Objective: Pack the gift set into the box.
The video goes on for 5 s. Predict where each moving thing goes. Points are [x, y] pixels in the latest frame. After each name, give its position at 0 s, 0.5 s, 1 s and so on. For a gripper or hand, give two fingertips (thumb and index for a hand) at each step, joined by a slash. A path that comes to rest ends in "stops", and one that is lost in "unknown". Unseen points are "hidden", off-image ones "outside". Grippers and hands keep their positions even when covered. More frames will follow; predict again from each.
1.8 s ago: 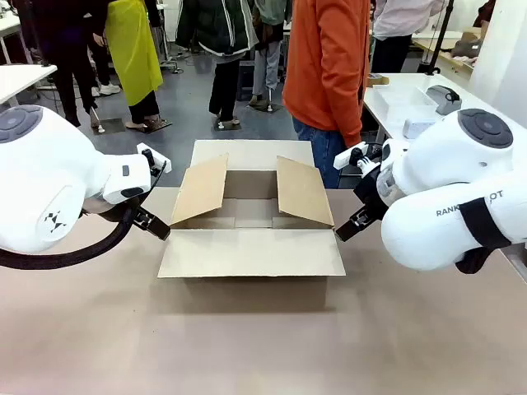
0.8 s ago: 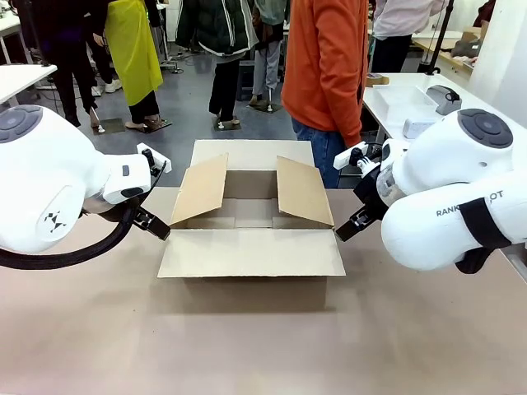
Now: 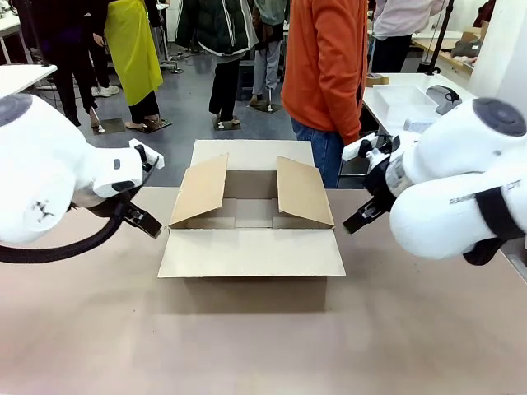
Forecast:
hand on the left: outside [358, 158]/[350, 162] [358, 158]/[349, 162] [352, 159]/[343, 164] [353, 159]/[344, 164] [358, 158]/[349, 162] outside [338, 160]/[331, 164] [334, 161]/[325, 165] outside outside
hand on the right: outside outside [375, 77]/[384, 77] [415, 88]/[431, 83] outside outside outside outside outside [400, 77]/[412, 77] [399, 77]/[411, 78]
robot's left gripper: [153, 235]/[123, 216] [72, 203]/[41, 200] outside outside [22, 180]/[7, 202] [188, 176]/[152, 185] [166, 164]/[131, 176] [222, 144]/[185, 151] [234, 161]/[196, 161] [236, 169]/[196, 169] [238, 177]/[199, 173]
robot's right gripper: [377, 208]/[349, 227] [465, 198]/[432, 195] outside outside [479, 145]/[443, 129] [347, 155]/[303, 170] [350, 151]/[307, 165] [346, 178]/[304, 188] [344, 186]/[304, 194] stops

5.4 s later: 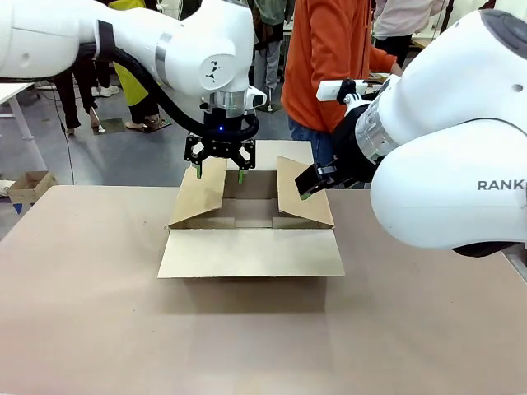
hand on the left: outside [335, 160]/[326, 165] [337, 162]/[329, 166] outside outside outside [336, 160]/[327, 165] [336, 161]/[327, 165] [346, 160]/[336, 164] [348, 160]/[339, 164] [354, 156]/[344, 160]
hand on the right: [399, 77]/[410, 78] outside outside outside [399, 79]/[410, 80] [403, 76]/[415, 77] outside outside [408, 97]/[425, 86] outside outside
robot's left gripper: [240, 181]/[202, 176] [225, 187]/[189, 178] [222, 186]/[186, 175] [212, 173]/[175, 164] [184, 168]/[145, 162] [164, 172]/[124, 173] [150, 176]/[113, 182] stops
robot's right gripper: [344, 185]/[303, 194] [344, 186]/[303, 194] [344, 186]/[303, 194] [344, 186]/[303, 194] [344, 186]/[303, 194] [344, 186]/[302, 194] [343, 186]/[302, 194] [353, 164]/[313, 182] [320, 140]/[281, 163] [311, 168]/[272, 183] [302, 185]/[266, 196]

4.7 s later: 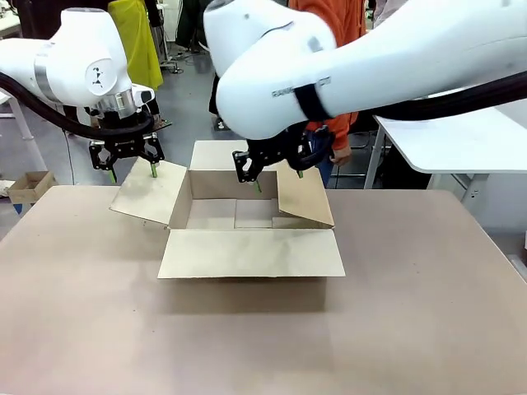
white plastic basket: hidden hidden hidden hidden hidden [387, 82] [375, 87] [364, 102] [362, 104] [321, 105] [263, 145]
grey CAMPUS pencil pouch: hidden hidden hidden hidden hidden [385, 77] [374, 79] [364, 93] [360, 94] [328, 94] [274, 133]
white rectangular case: hidden hidden hidden hidden hidden [397, 84] [387, 87] [371, 104] [359, 108] [300, 105] [236, 147]
black pen: hidden hidden hidden hidden hidden hidden hidden hidden hidden [331, 118] [286, 161]
hand on the left: [348, 160]/[338, 165] [358, 153]/[348, 156] outside outside outside [374, 70]/[382, 85] [360, 68]/[369, 86] [343, 80]/[352, 101] [332, 80]/[337, 104] [281, 74]/[274, 96] [214, 115]/[201, 127]
hand on the right: outside outside outside outside outside [388, 60]/[403, 63] [385, 64]/[400, 69] [384, 78]/[396, 85] [384, 82]/[395, 89] [366, 90]/[372, 103] [321, 128]/[329, 141]
robot's right gripper: [300, 177]/[262, 189] [303, 190]/[269, 201] [315, 179]/[281, 190] [342, 170]/[305, 180] [369, 180]/[330, 179] [385, 199]/[348, 188] stops

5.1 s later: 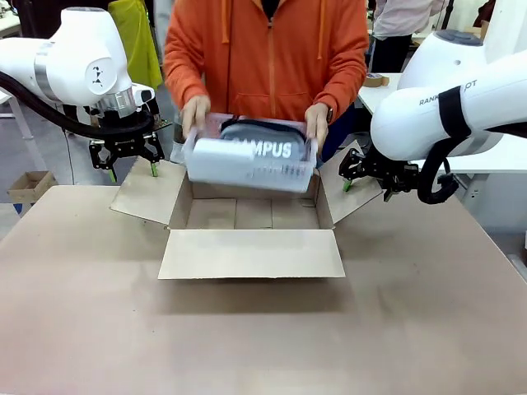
white plastic basket: [250, 156] [250, 206] [250, 208] [250, 210] [249, 211] [249, 211] [249, 211] [249, 211] [249, 211] hidden hidden
grey CAMPUS pencil pouch: [263, 142] [260, 197] [260, 200] [260, 202] [260, 204] [260, 204] [260, 204] [260, 204] [260, 204] hidden hidden
white rectangular case: [223, 158] [225, 221] [224, 223] [224, 225] [224, 226] [224, 226] [224, 226] [224, 226] [224, 226] hidden hidden
black pen: [275, 172] [278, 225] [277, 227] [277, 229] [277, 230] [277, 230] [277, 230] hidden hidden hidden hidden
hand on the left: [201, 126]/[186, 136] [199, 190]/[184, 204] outside outside outside outside [166, 154]/[157, 163] [187, 162]/[180, 177] [206, 182]/[200, 199] [208, 194]/[201, 214] [206, 203]/[198, 227]
hand on the right: [311, 137]/[319, 150] [306, 190]/[317, 202] outside outside outside outside [336, 164]/[335, 172] [300, 167]/[299, 181] [300, 171]/[303, 178] [295, 172]/[302, 176] [286, 174]/[296, 174]
robot's left gripper: [153, 175]/[115, 180] [153, 175]/[115, 180] [153, 175]/[115, 180] [151, 168]/[114, 175] [70, 127]/[52, 158] [57, 130]/[48, 165] stops
robot's right gripper: [385, 199]/[347, 188] [385, 199]/[347, 188] [385, 199]/[347, 188] [383, 182]/[348, 166] [476, 140]/[472, 94] [485, 155]/[486, 107] [488, 149]/[489, 101] stops

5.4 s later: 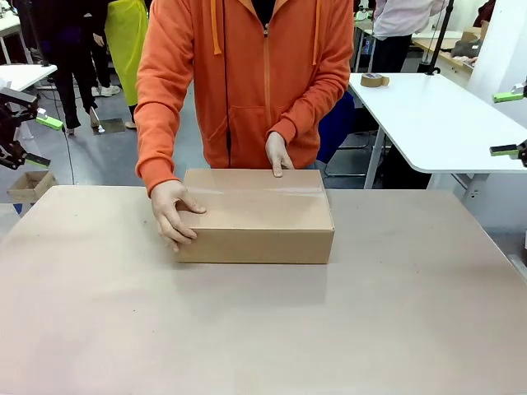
brown cardboard box: [252, 216] [268, 230] [262, 234] [256, 235] stops
hand on the left: [205, 211]/[196, 237] [219, 183]/[203, 209] [222, 176]/[204, 198] stops
hand on the right: [278, 175]/[291, 173] [309, 214]/[326, 220] [304, 207]/[321, 220] [292, 178]/[307, 195] [292, 175]/[307, 192] [293, 174]/[308, 191] stops
robot's left gripper: [59, 129]/[47, 164] [59, 129]/[47, 164] [59, 129]/[47, 164] [71, 125]/[59, 157] [188, 117]/[178, 126] [193, 121]/[187, 127] [204, 142]/[209, 127] [202, 158]/[208, 141] [225, 199]/[229, 175] [232, 212]/[234, 184] [233, 217]/[235, 192]
robot's right gripper: [488, 150]/[488, 102] [488, 150]/[488, 102] [488, 150]/[488, 102] [476, 148]/[475, 102] [346, 162]/[338, 146] [344, 164]/[336, 150] [293, 138]/[289, 155] [291, 138]/[288, 155] [269, 163]/[270, 180] [263, 186]/[268, 206] [272, 194]/[276, 214]

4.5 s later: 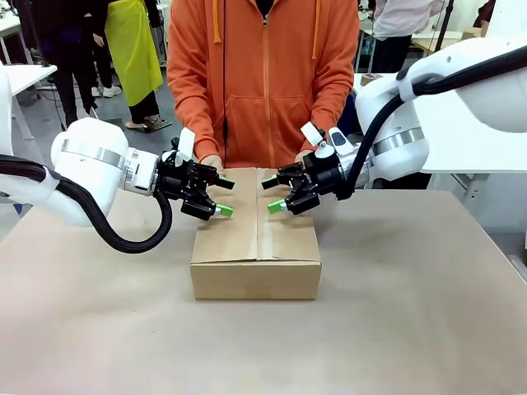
brown tape roll: [372, 80] [372, 80] [372, 80] [372, 80] [372, 80] [372, 80] [372, 80] [394, 73] [329, 98] [266, 103] [273, 116]
hand on the left: [222, 174]/[203, 196] [222, 174]/[203, 196] [223, 174]/[203, 195] [222, 170]/[205, 180] [230, 171]/[219, 179] outside [301, 166]/[289, 168] [351, 124]/[342, 132] [327, 104]/[326, 111] [256, 86]/[251, 91] [276, 105]/[270, 116]
hand on the right: [293, 174]/[308, 189] [292, 174]/[308, 187] [292, 174]/[308, 186] [294, 170]/[307, 176] [298, 170]/[307, 176] [327, 136]/[337, 142] [351, 89]/[365, 88] [385, 74]/[400, 65] [329, 83]/[334, 100] [265, 81]/[273, 101] [277, 91]/[284, 109]
robot's right gripper: [263, 186]/[268, 206] [272, 194]/[276, 214] [276, 190]/[276, 210] stops

